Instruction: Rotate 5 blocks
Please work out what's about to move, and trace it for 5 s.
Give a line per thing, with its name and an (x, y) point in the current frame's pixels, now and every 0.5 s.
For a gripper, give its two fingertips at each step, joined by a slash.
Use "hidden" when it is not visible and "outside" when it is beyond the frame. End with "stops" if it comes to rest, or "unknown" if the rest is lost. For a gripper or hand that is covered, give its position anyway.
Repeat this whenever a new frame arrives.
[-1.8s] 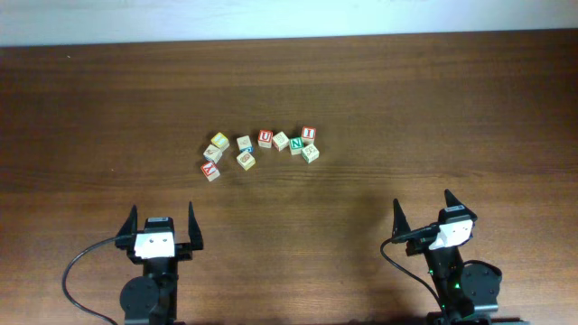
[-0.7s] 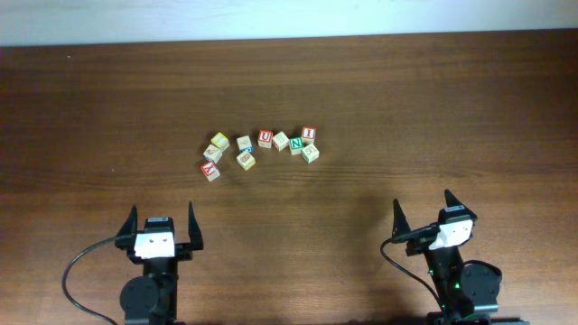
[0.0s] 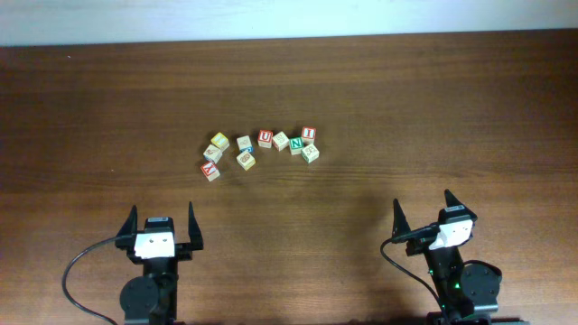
robot's left gripper: (137, 206)/(188, 204) (137, 206)/(188, 204) (137, 206)/(188, 204) (137, 206)/(188, 204) (137, 206)/(188, 204) (137, 206)/(188, 204) (136, 205)/(188, 203) (137, 199)/(191, 199) (122, 146)/(183, 151) (143, 107)/(197, 113) (157, 113)/(205, 119)
robot's right gripper: (397, 200)/(443, 191) (397, 200)/(443, 191) (397, 200)/(443, 191) (397, 200)/(443, 191) (397, 200)/(443, 191) (397, 200)/(443, 191) (398, 198)/(445, 189) (398, 197)/(446, 185) (397, 180)/(446, 159) (347, 138)/(384, 129) (310, 135)/(336, 129)

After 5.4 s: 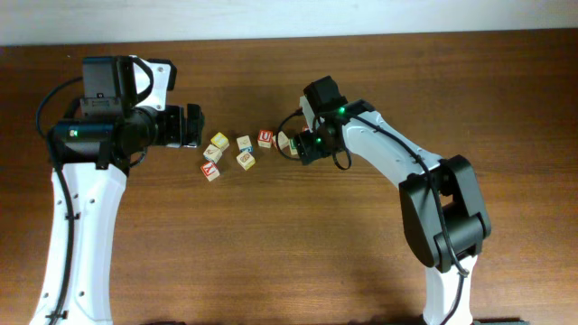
red letter I block: (309, 135) (309, 135) (309, 135) (309, 135) (309, 135) (311, 140) (315, 159) (315, 188) (317, 194) stops
robot's right gripper: (300, 154)/(325, 144) (305, 154)/(314, 150) (326, 171)/(334, 172) (327, 193)/(348, 196) (301, 110)/(324, 112) (307, 129)/(319, 130) (311, 146)/(319, 146) (312, 183)/(326, 184) (288, 138)/(313, 136) (287, 144)/(308, 136) (297, 150)/(305, 148)

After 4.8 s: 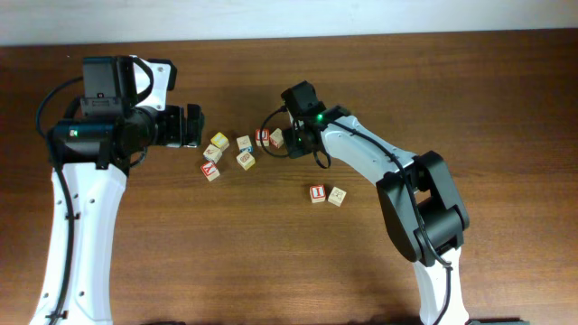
green letter N block: hidden (306, 159) (304, 190) (299, 193) (299, 193) (299, 193) (299, 193) (299, 194) (301, 196) (305, 196) (306, 196)
picture block with red trim: (278, 138) (278, 138) (278, 138) (278, 138) (278, 138) (278, 138) (279, 141) (284, 163) (285, 189) (288, 192) (280, 195)
robot's right gripper: (293, 144)/(306, 139) (301, 157)/(309, 156) (299, 188)/(307, 187) (294, 183)/(308, 181) (266, 128)/(288, 124) (272, 124)/(292, 131) (274, 133)/(288, 138) (283, 158)/(292, 159) (277, 186)/(286, 185) (284, 187)/(291, 186) (273, 184)/(281, 184)

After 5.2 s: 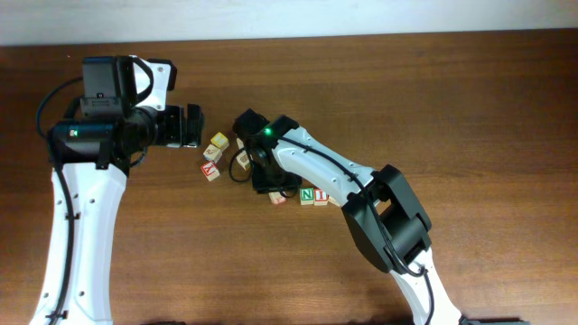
picture block with green trim: (337, 196) (337, 196) (337, 196) (337, 196) (337, 196) (339, 197) (340, 197) hidden hidden hidden (354, 199)
red letter I block: (321, 197) (321, 197) (321, 197) (321, 197) (321, 197) (324, 199) (326, 200) hidden hidden (338, 200) (340, 200)
green letter N block: (307, 196) (307, 196) (307, 196) (307, 196) (307, 196) (310, 198) (311, 199) (312, 199) (316, 198) (325, 198) (327, 198)
picture block with red trim: (277, 196) (279, 199) (279, 199) (279, 199) (279, 199) (279, 199) (276, 201) (275, 201) (284, 201) (297, 200) (299, 200)
red letter U block: hidden (262, 138) hidden hidden (294, 185) (294, 192) (294, 201) (294, 202) (300, 201) (311, 200) (312, 200)
robot's right gripper: (267, 190)/(283, 189) (263, 114)/(286, 113) (253, 136)/(270, 133) (264, 148)/(273, 146) (285, 173)/(295, 171) (290, 189)/(299, 188) (282, 196)/(300, 193) (245, 205)/(252, 202) (271, 201)/(275, 200) (291, 182)/(294, 181) (332, 181)/(333, 181)

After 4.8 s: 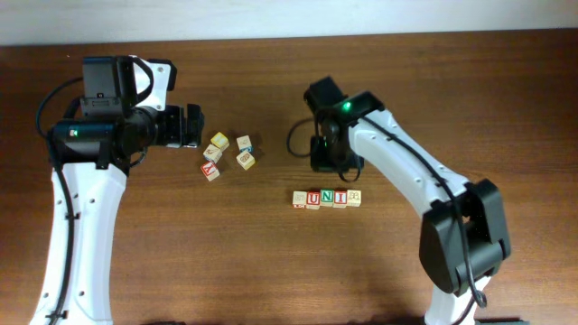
picture block with green trim: (354, 199) (354, 199) (354, 199) (354, 199) (354, 199) (354, 200) (355, 201) (355, 201) (343, 201) stops
red letter I block: (340, 200) (340, 200) (340, 200) (340, 200) (340, 201) (340, 201) (340, 201) (340, 201) (329, 202) stops
green letter N block: (327, 198) (327, 199) (327, 201) (327, 201) (327, 201) (327, 201) (327, 201) (327, 201) (315, 202) stops
picture block with red trim: (299, 200) (299, 200) (299, 200) (299, 200) (299, 200) (299, 200) (299, 200) (299, 200) (288, 202) stops
red letter U block: (312, 200) (312, 200) (312, 200) (312, 200) (312, 200) (312, 200) (312, 200) (312, 200) (302, 202) stops
robot's right gripper: (329, 167)/(330, 167) (328, 182)/(329, 182) (324, 189)/(325, 189) (339, 187)/(341, 188) (339, 190)/(341, 190) (353, 188)/(355, 188) (353, 190)/(354, 190) (371, 199)/(371, 199) (349, 200)/(350, 200) (336, 182)/(337, 182) (337, 189)/(337, 189)

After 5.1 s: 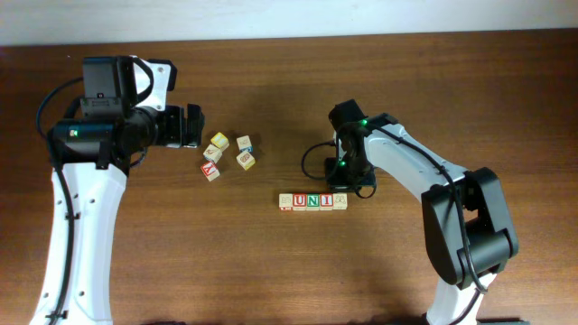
picture block with green trim: (340, 201) (340, 202) (340, 202) (337, 202) (335, 202) (335, 202) (335, 202) (336, 202) (336, 201) (329, 198) (322, 195)
red letter I block: (326, 202) (326, 202) (326, 202) (323, 202) (322, 202) (322, 202) (322, 202) (322, 202) (322, 201) (315, 199) (308, 196)
green letter N block: (312, 202) (312, 202) (312, 202) (309, 202) (308, 202) (308, 202) (308, 202) (309, 202) (308, 201) (301, 199) (294, 197)
picture block with red trim: (285, 202) (285, 202) (285, 202) (282, 202) (281, 202) (281, 202) (281, 202) (282, 202) (281, 202) (275, 201) (269, 200)
red letter U block: (299, 202) (299, 202) (299, 202) (296, 202) (294, 202) (294, 202) (295, 202) (295, 202) (295, 202) (288, 200) (282, 199)
robot's left gripper: (157, 114)/(205, 119) (157, 114)/(205, 119) (157, 112)/(205, 117) (166, 118)/(199, 122) (250, 191)/(250, 191) (258, 197)/(258, 197) (270, 200)/(270, 200) (272, 202)/(272, 202) (274, 202)/(274, 202) (273, 201)/(273, 201) (263, 199)/(263, 199)
robot's right gripper: (337, 191)/(338, 191) (340, 186)/(340, 186) (355, 196)/(356, 196) (345, 187)/(346, 187) (353, 195)/(353, 195) (347, 199)/(347, 199) (347, 199)/(347, 199) (347, 199)/(347, 199) (346, 202)/(346, 202) (344, 201)/(345, 201) (330, 193)/(331, 193)

